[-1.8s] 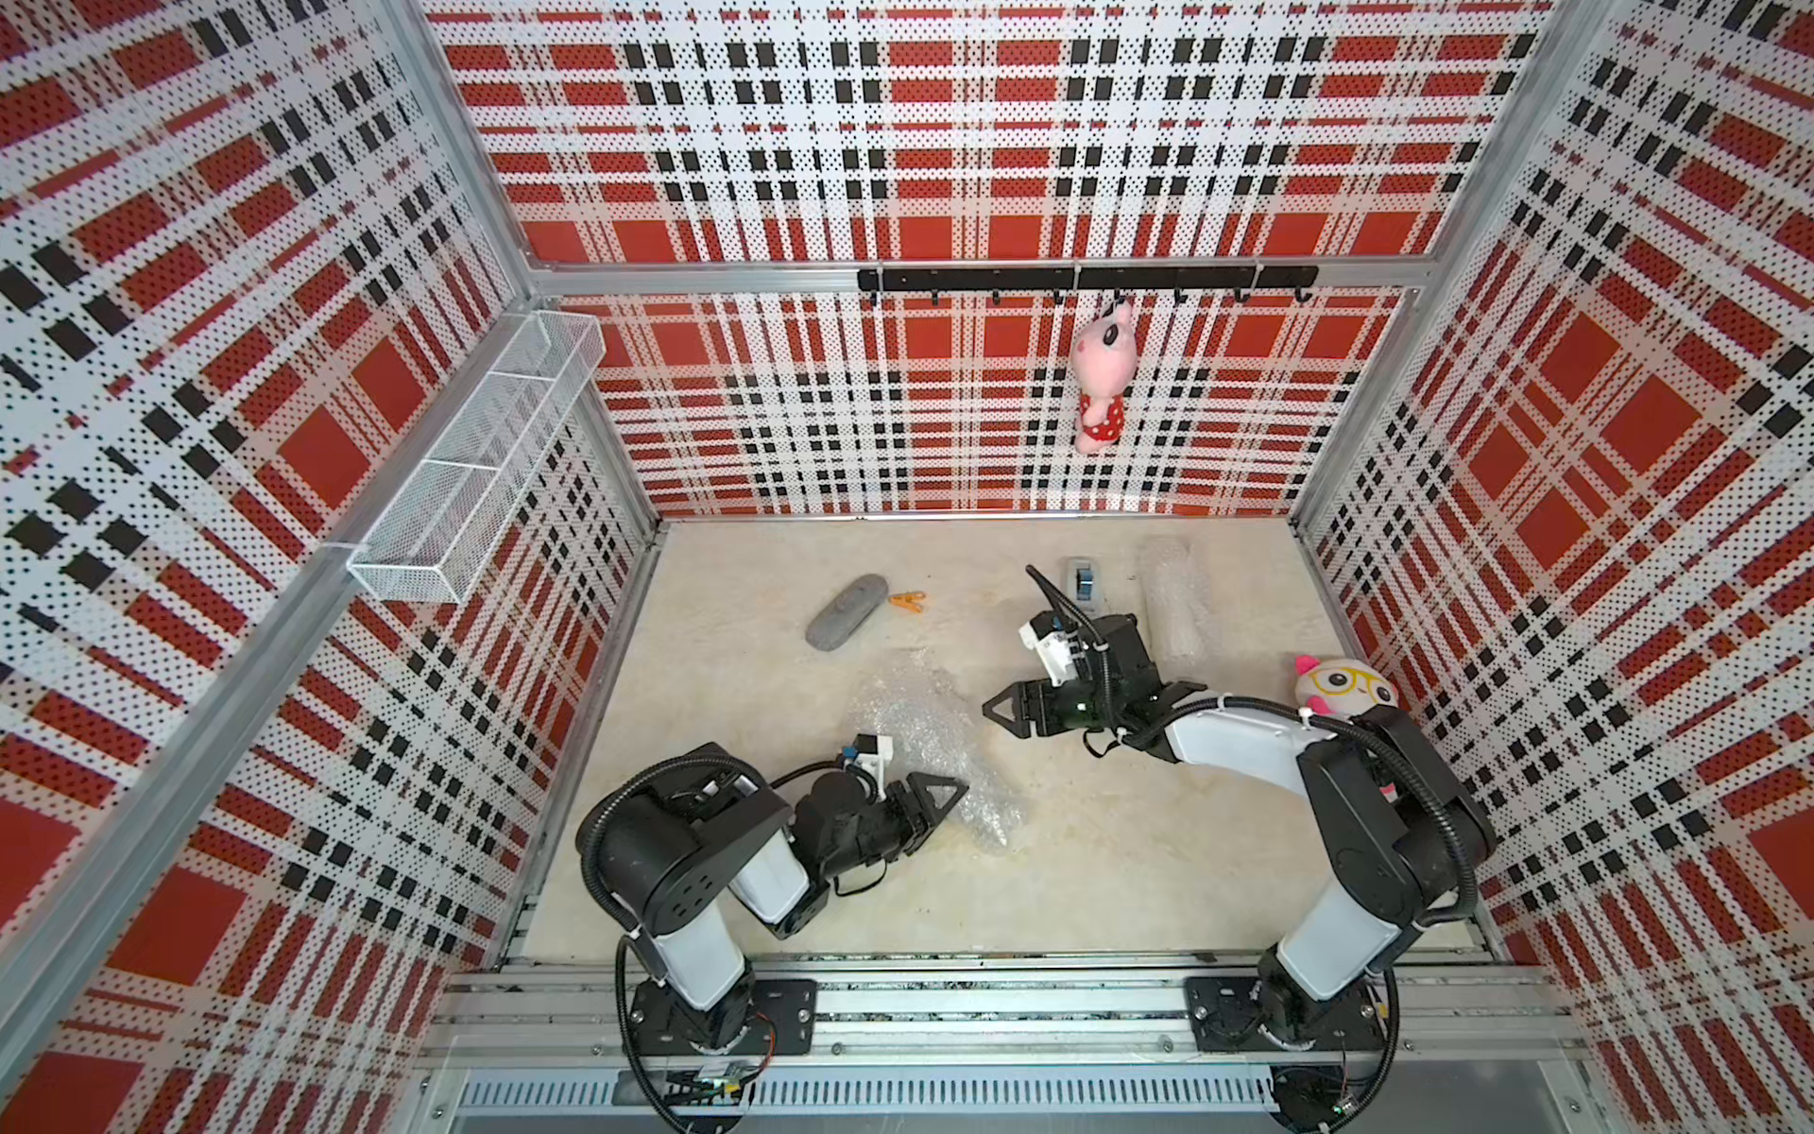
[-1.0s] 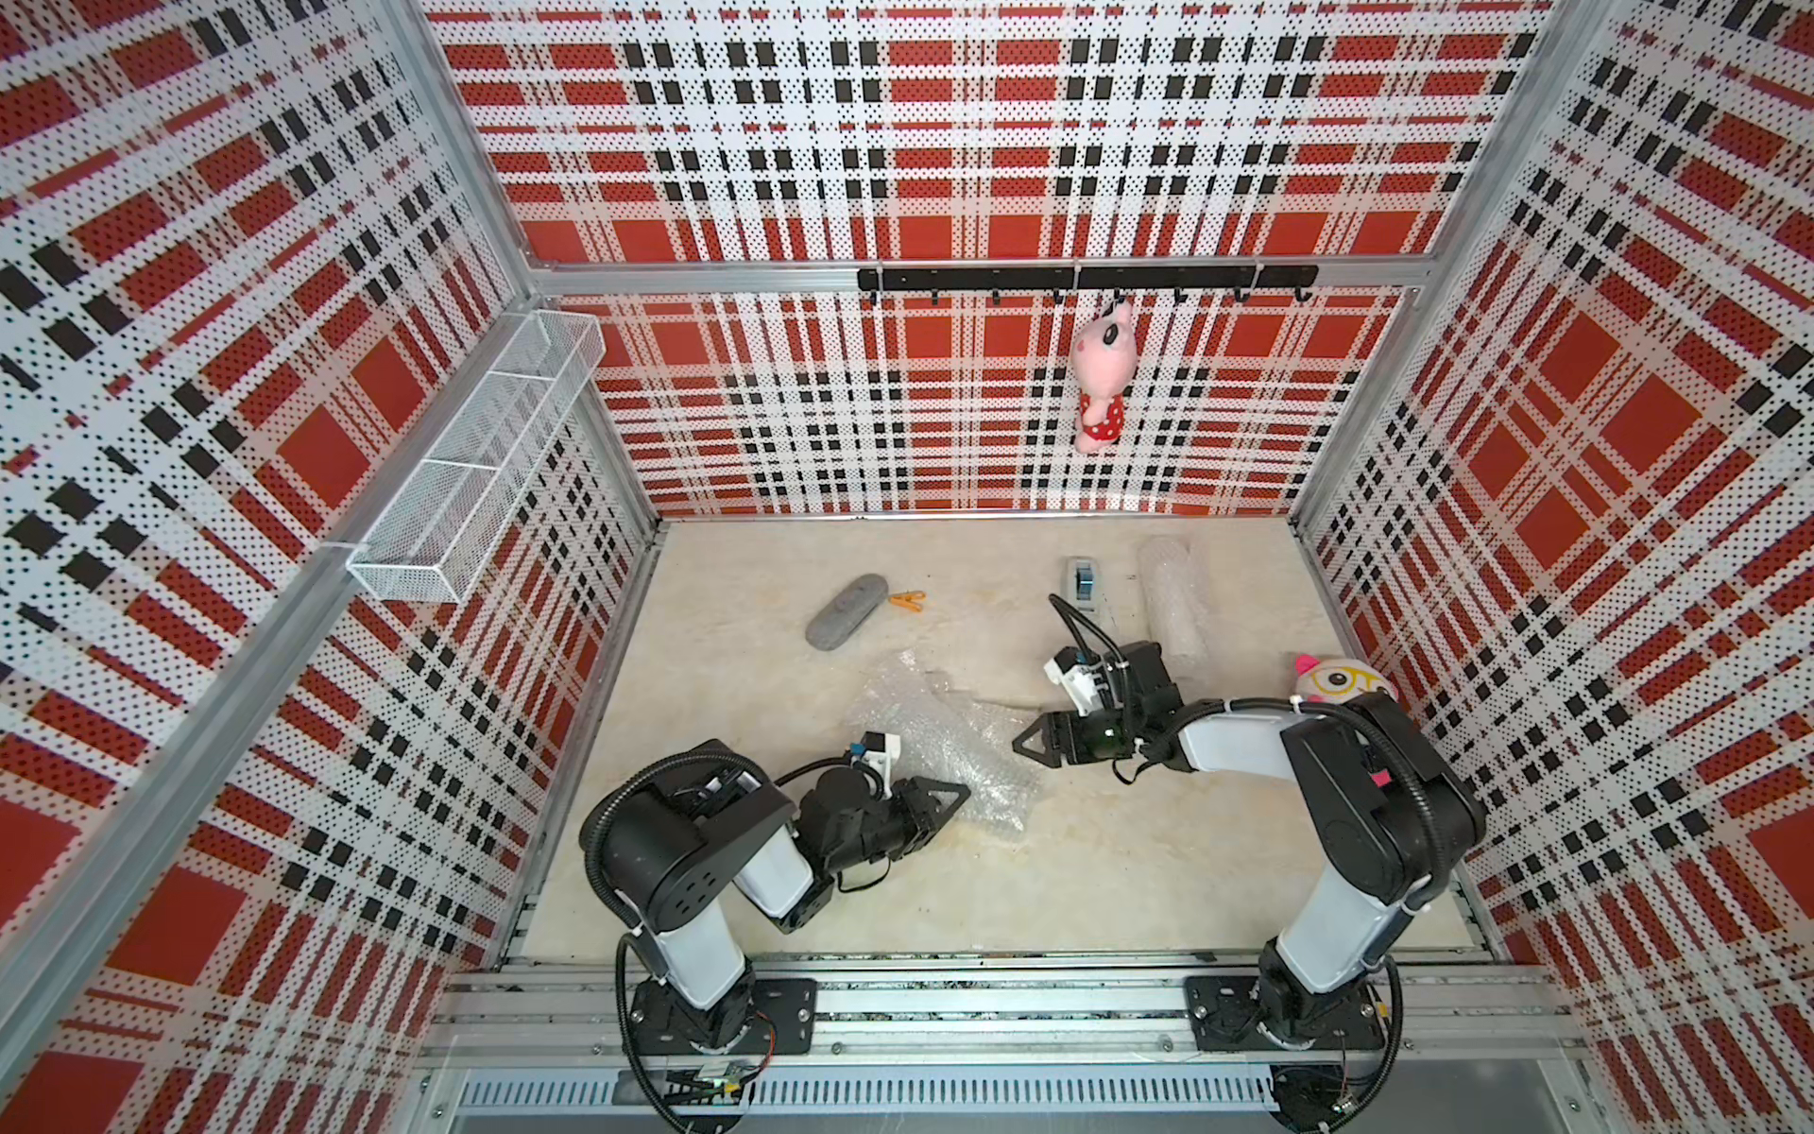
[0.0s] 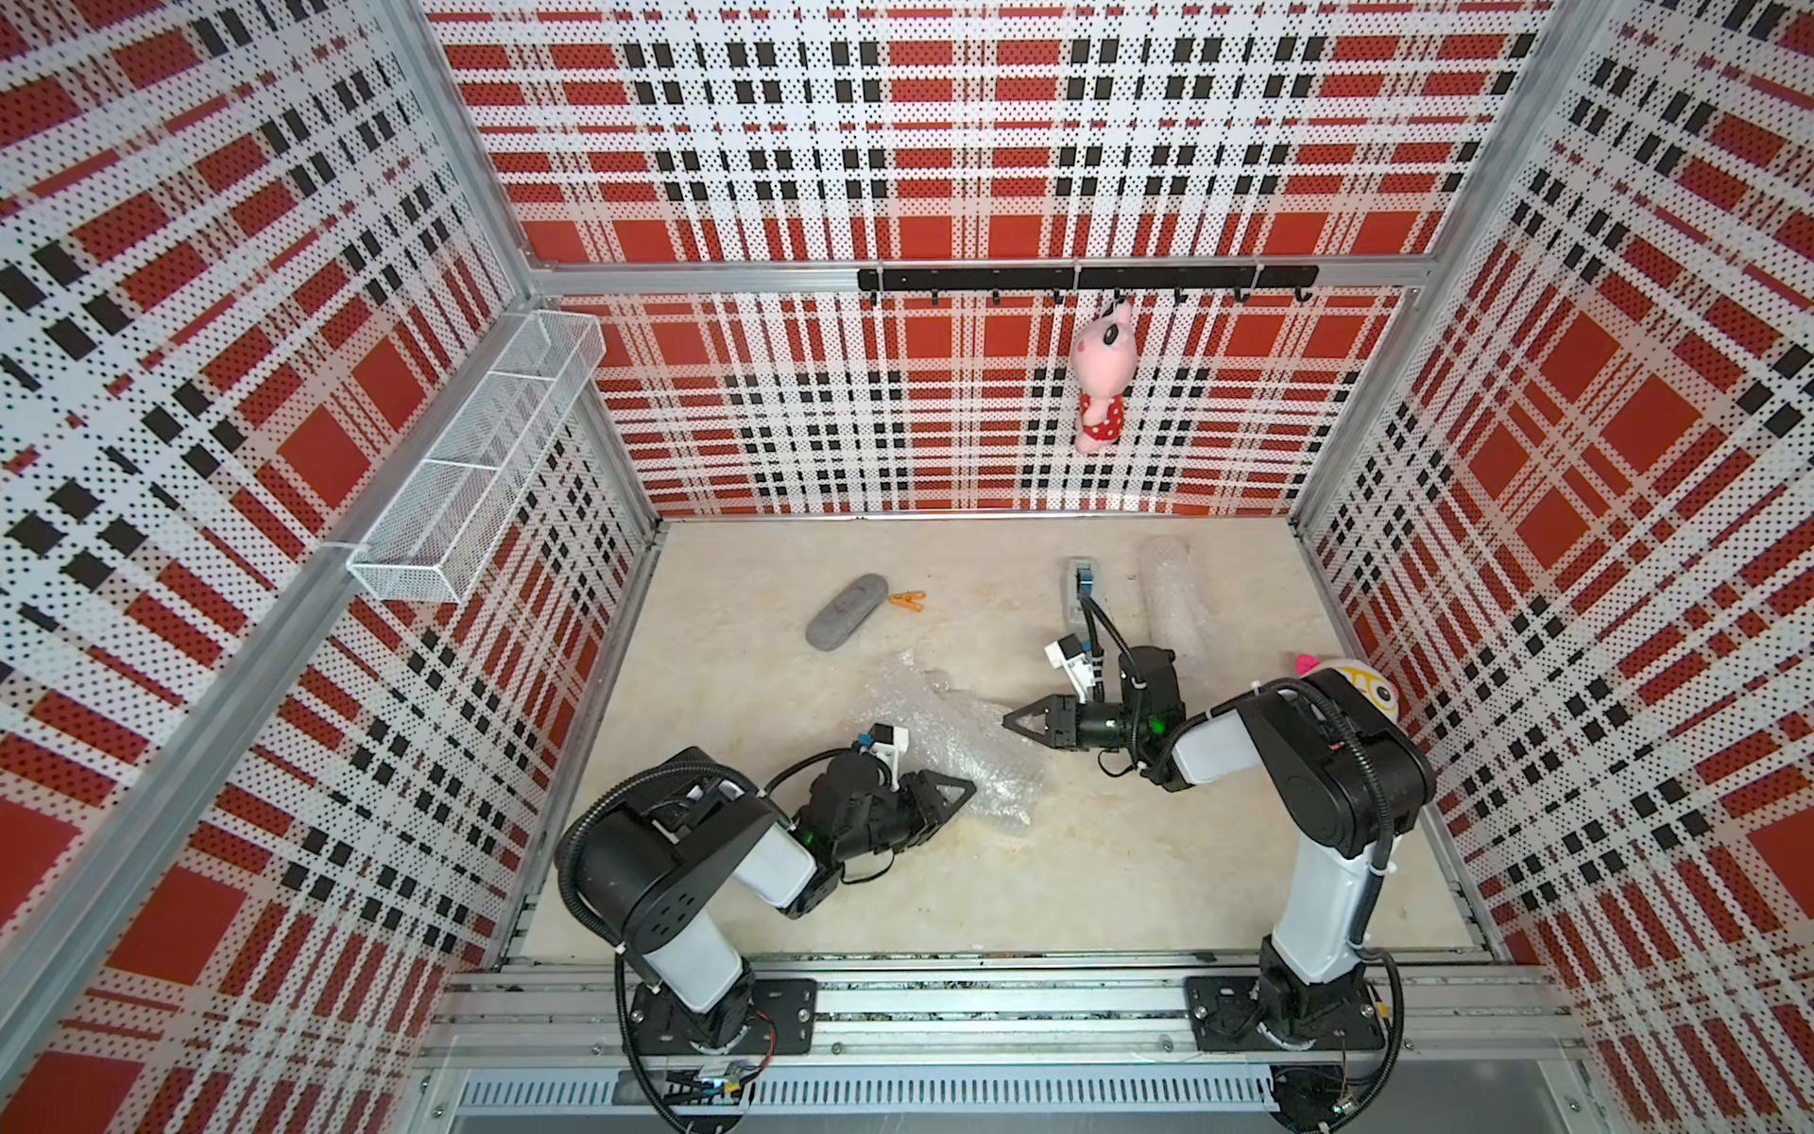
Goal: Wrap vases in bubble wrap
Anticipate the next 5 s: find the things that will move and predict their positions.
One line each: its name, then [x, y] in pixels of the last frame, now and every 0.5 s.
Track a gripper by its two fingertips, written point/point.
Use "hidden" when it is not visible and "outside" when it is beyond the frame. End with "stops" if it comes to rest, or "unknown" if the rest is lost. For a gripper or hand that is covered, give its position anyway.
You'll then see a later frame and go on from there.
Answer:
vase in loose bubble wrap: [958, 740] [958, 737] [964, 734] [972, 730] [985, 725] [991, 723] [1001, 723] stops
robot's left gripper: [960, 801]/[973, 788] [956, 794]/[972, 781] [948, 784]/[978, 756] [960, 772]/[991, 739] [973, 765]/[995, 741] [977, 765]/[999, 748] [984, 763]/[1007, 748] stops
robot's right gripper: [1006, 721]/[1011, 722] [984, 741]/[987, 740] [978, 760]/[987, 751] [981, 765]/[984, 759] [980, 771]/[985, 763] [1001, 737]/[1022, 720] [1089, 605]/[1109, 607] [1083, 583]/[1100, 586] [1076, 604]/[1098, 607] [1082, 598]/[1088, 599] [1079, 585]/[1081, 586]

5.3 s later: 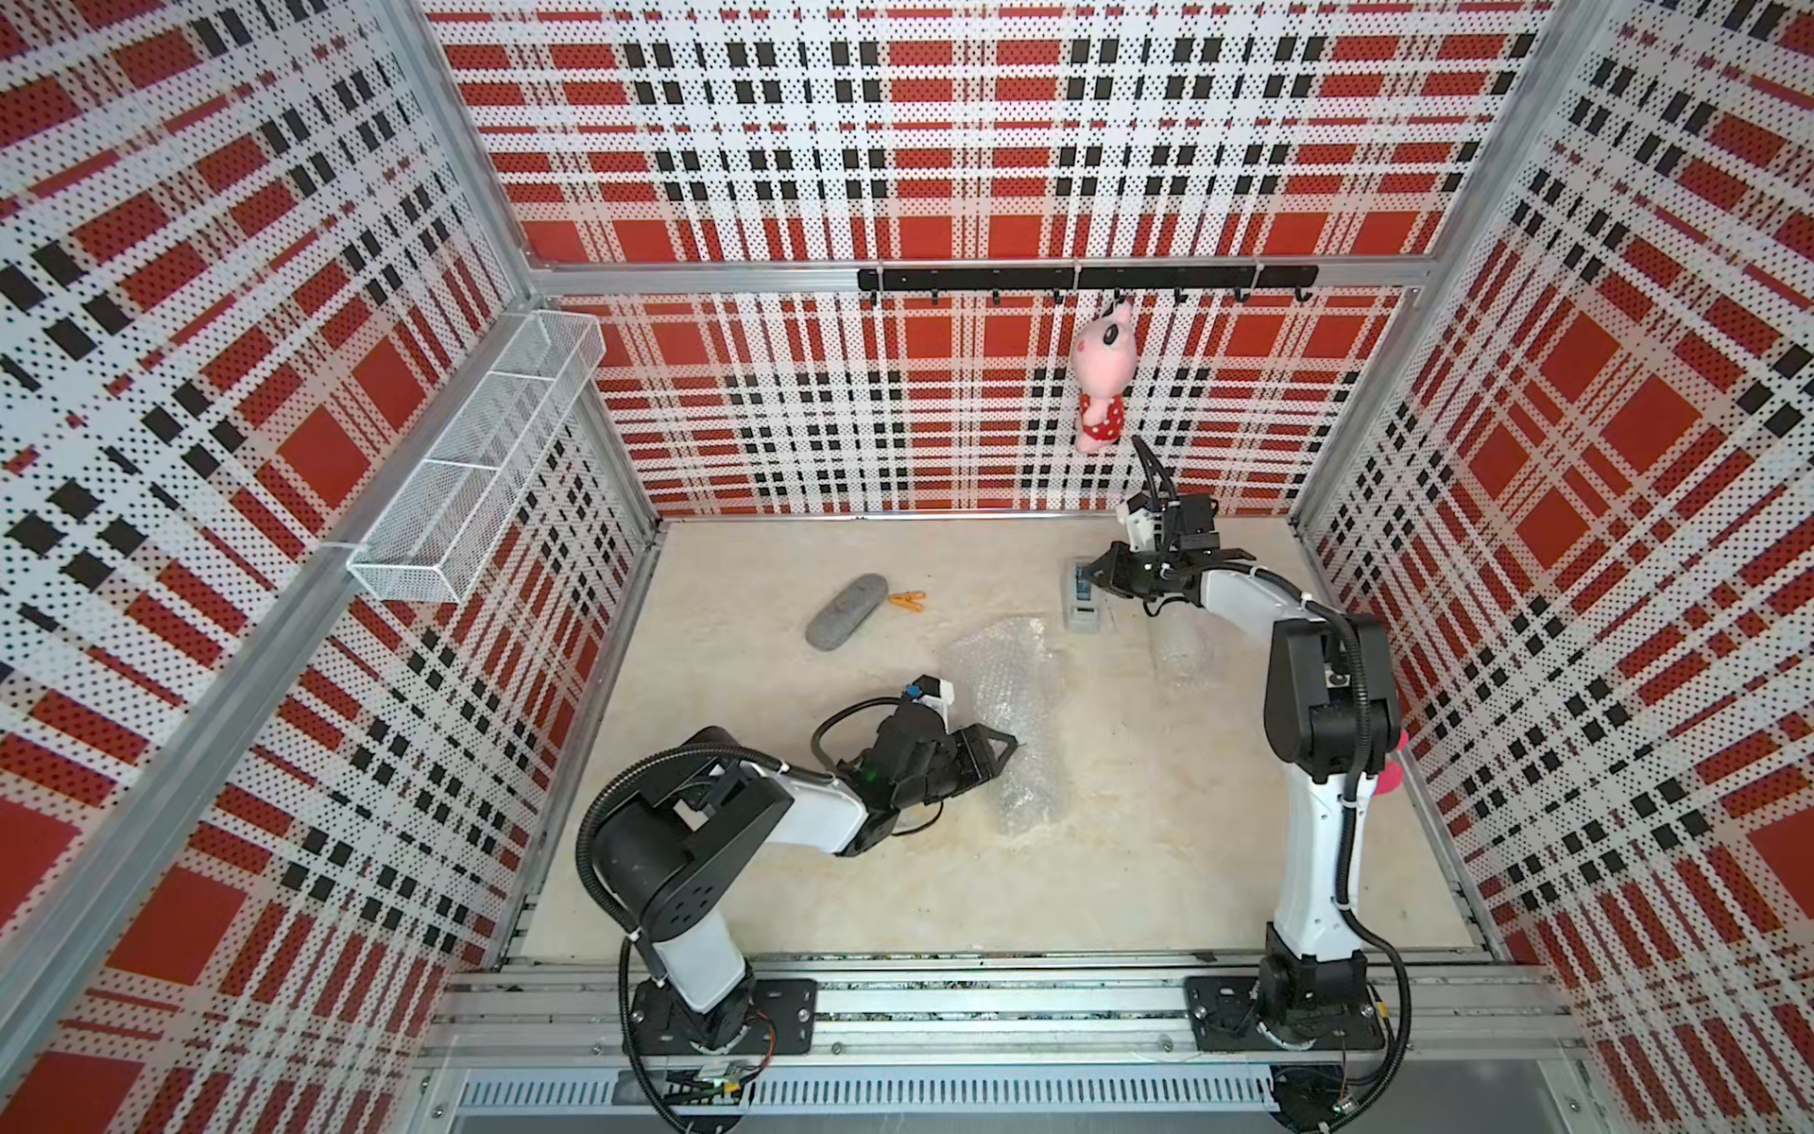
robot's right gripper: [1083, 571]/[1085, 572] [1092, 613]/[1094, 613] [1094, 666]/[1096, 667] [1137, 659]/[1140, 660] [1138, 661]/[1141, 662] [1086, 635]/[1088, 636] [1097, 677]/[1100, 678] [1122, 657]/[1124, 658] [1163, 659]/[1166, 659] [1123, 656]/[1126, 657] [1041, 668]/[1043, 667]

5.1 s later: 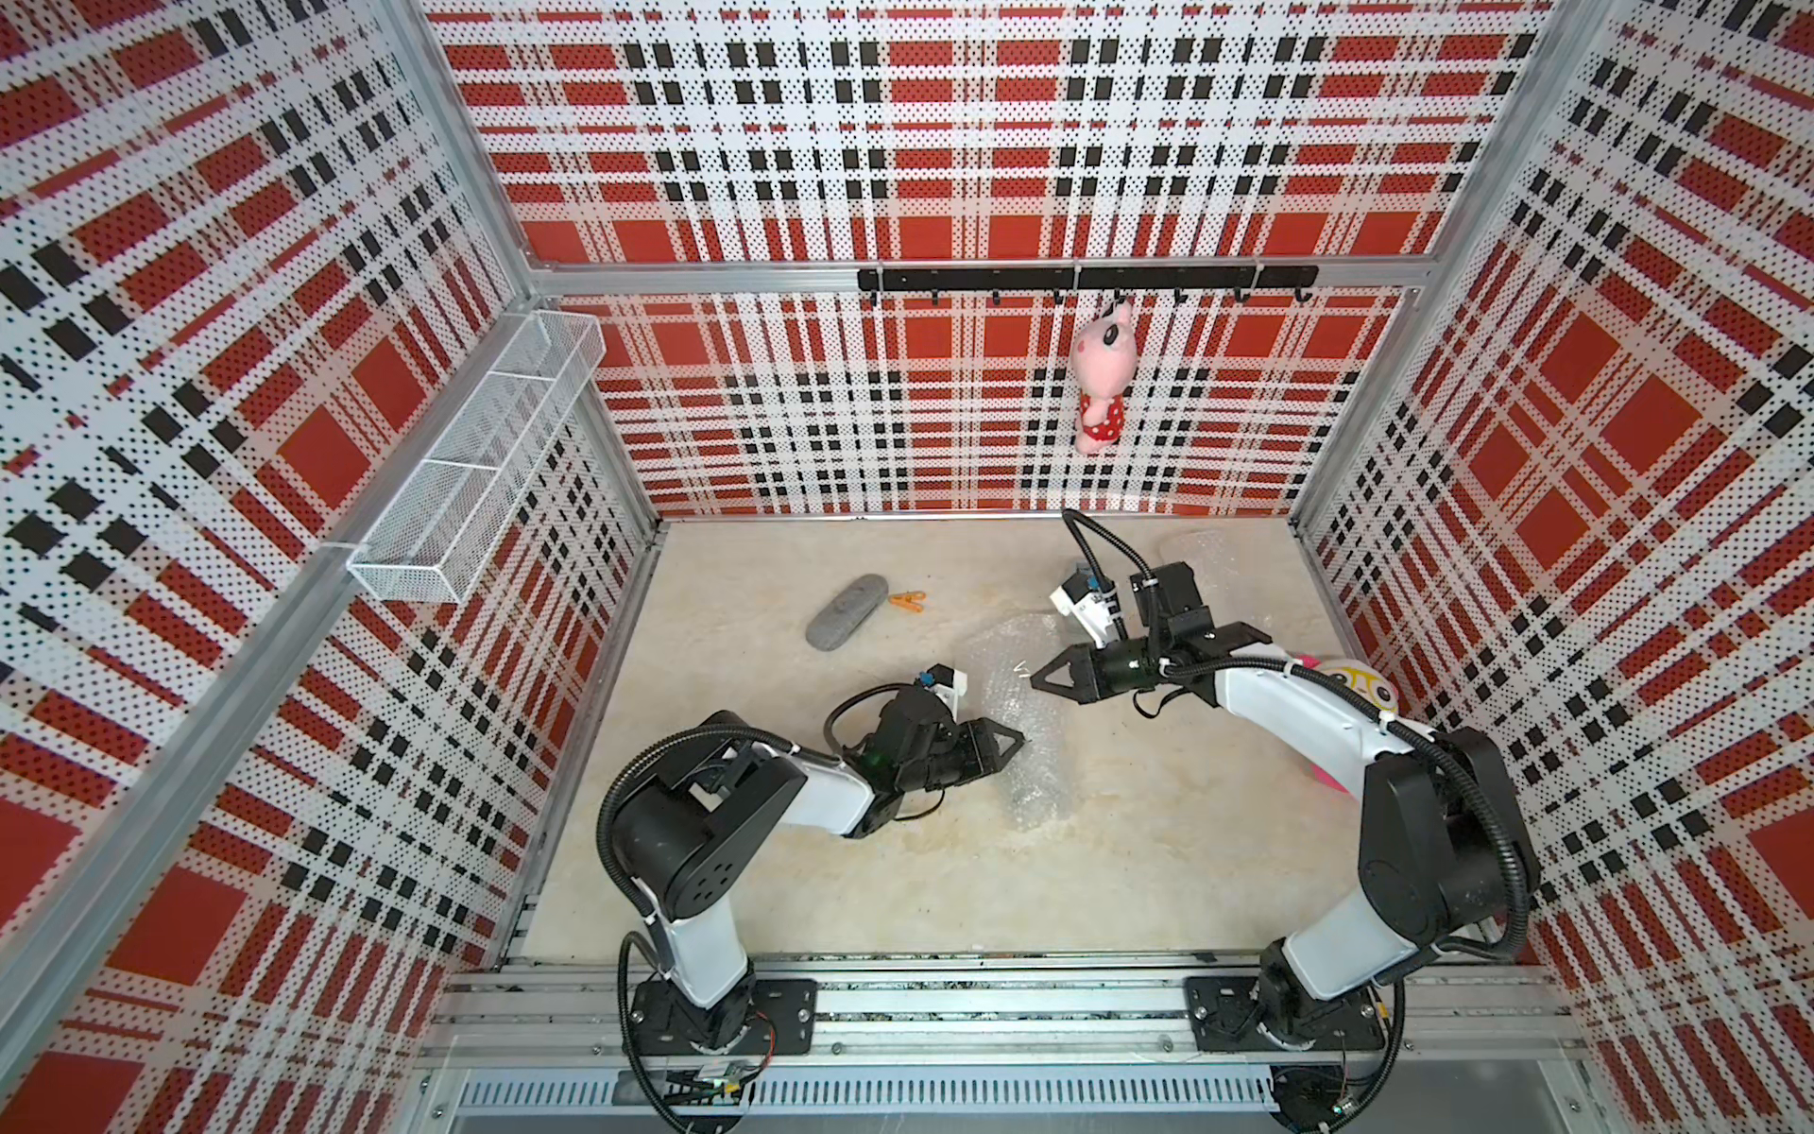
vase in loose bubble wrap: [1023, 717] [1023, 717] [1022, 716] [1019, 714] [1010, 712] [1002, 710] [995, 708] stops
robot's left gripper: [1000, 750]/[1022, 741] [1002, 748]/[1024, 740] [1001, 747]/[1023, 739] [989, 750]/[1024, 735] [955, 761]/[997, 736] [965, 745]/[1004, 720] [964, 749]/[1004, 722] [974, 732]/[992, 719] [979, 731]/[996, 720] [974, 728]/[991, 717] [951, 728]/[986, 699]
robot's right gripper: [1035, 681]/[1037, 680] [1048, 723]/[1051, 722] [1056, 732]/[1058, 732] [1036, 726]/[1042, 724] [1029, 734]/[1034, 733] [1011, 726]/[1015, 725] [1004, 723]/[1007, 723] [1006, 719]/[1011, 717] [1000, 708]/[1040, 702] [994, 697]/[1017, 699] [995, 693]/[1013, 693]

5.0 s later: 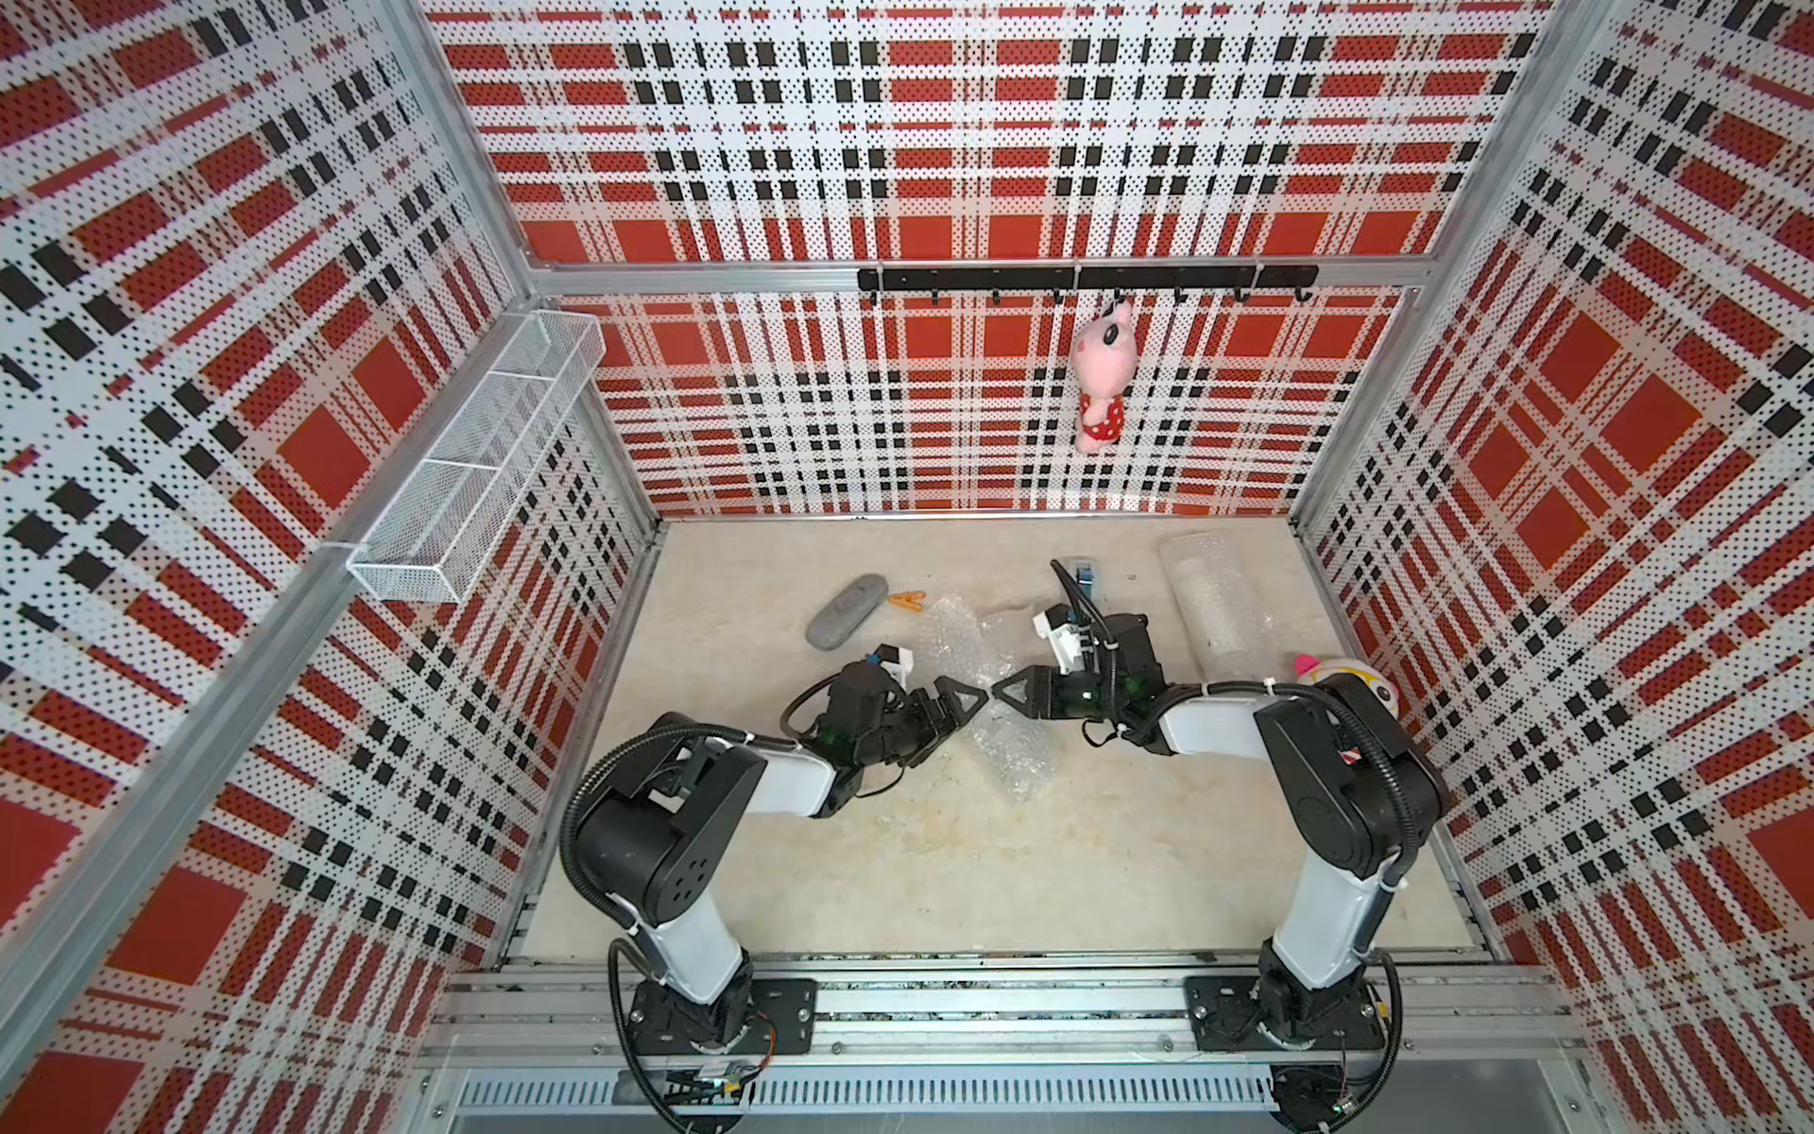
robot's left gripper: [951, 727]/[985, 696] [963, 716]/[970, 709] [968, 710]/[970, 709] [938, 709]/[976, 678] [951, 705]/[980, 684] [959, 694]/[961, 693] [969, 695]/[971, 694] [944, 691]/[979, 662] [936, 699]/[953, 684] [936, 698]/[961, 680] [848, 635]/[919, 621]
robot's right gripper: [994, 693]/[1012, 693] [993, 693]/[1009, 693] [994, 691]/[1010, 691] [993, 700]/[1008, 699] [991, 701]/[1005, 700] [990, 699]/[1005, 698] [967, 706]/[1012, 703] [968, 692]/[989, 691] [966, 693]/[986, 692] [968, 701]/[997, 699] [1027, 643]/[1083, 633]

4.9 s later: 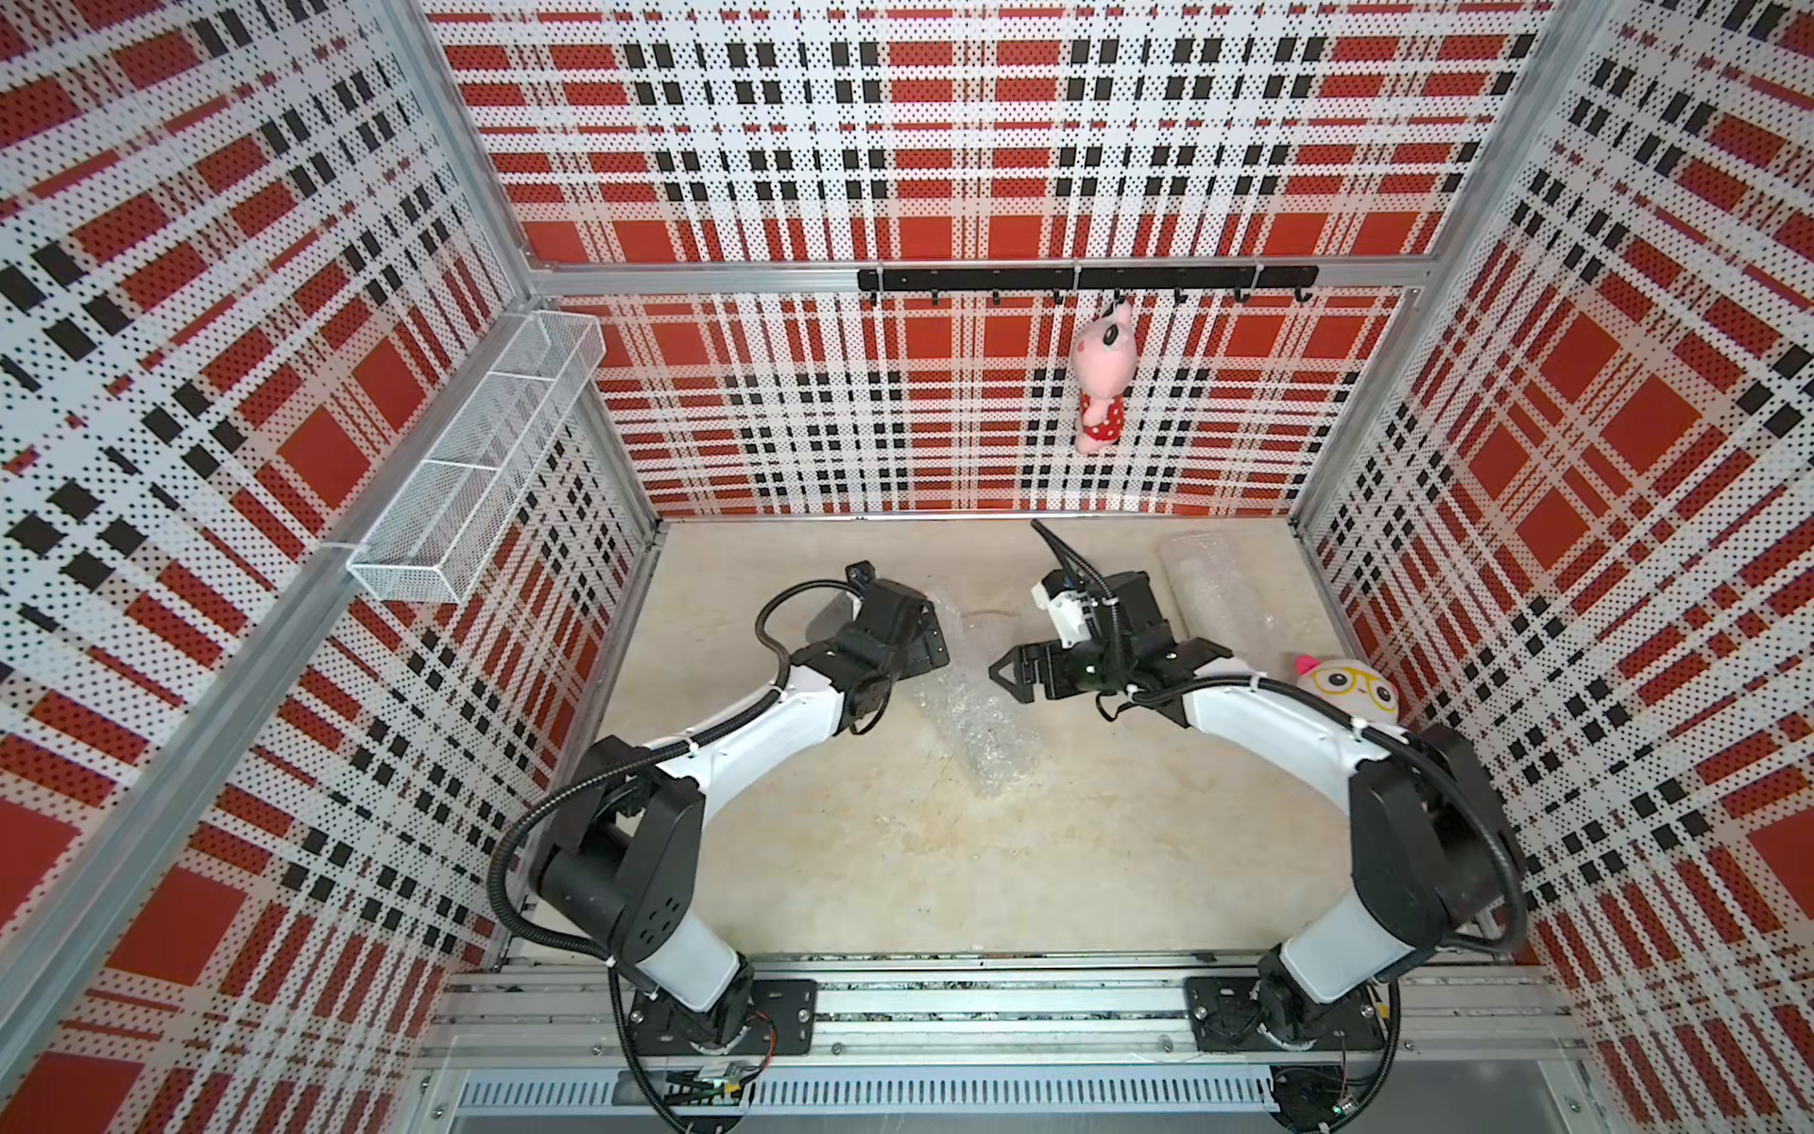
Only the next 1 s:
robot's left gripper: [867, 652]/[934, 633] [744, 638]/[785, 625] [690, 678]/[763, 658]
robot's right gripper: [994, 671]/[1045, 661] [1203, 644]/[1277, 664] [1191, 670]/[1264, 678]

